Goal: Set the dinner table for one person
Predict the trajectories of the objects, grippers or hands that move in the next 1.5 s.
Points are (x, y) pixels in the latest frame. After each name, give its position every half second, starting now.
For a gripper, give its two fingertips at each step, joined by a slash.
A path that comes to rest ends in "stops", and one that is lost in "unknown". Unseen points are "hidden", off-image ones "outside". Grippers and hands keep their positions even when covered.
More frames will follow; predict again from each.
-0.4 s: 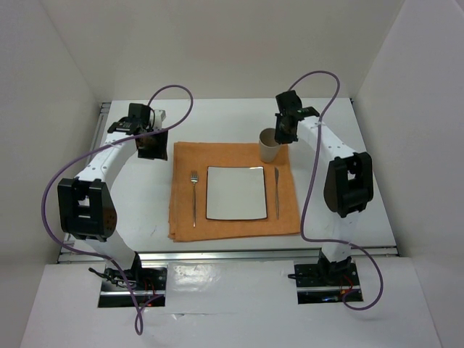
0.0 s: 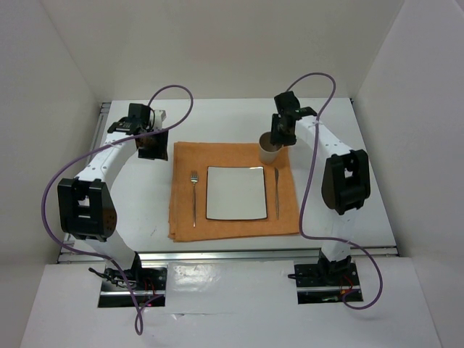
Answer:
robot's left gripper: (155, 158)/(167, 159) (155, 159)/(167, 159) (152, 160)/(164, 160) (121, 160)/(134, 160)
robot's right gripper: (274, 143)/(284, 144) (275, 128)/(288, 129) (317, 130)/(341, 140) (346, 166)/(368, 183)

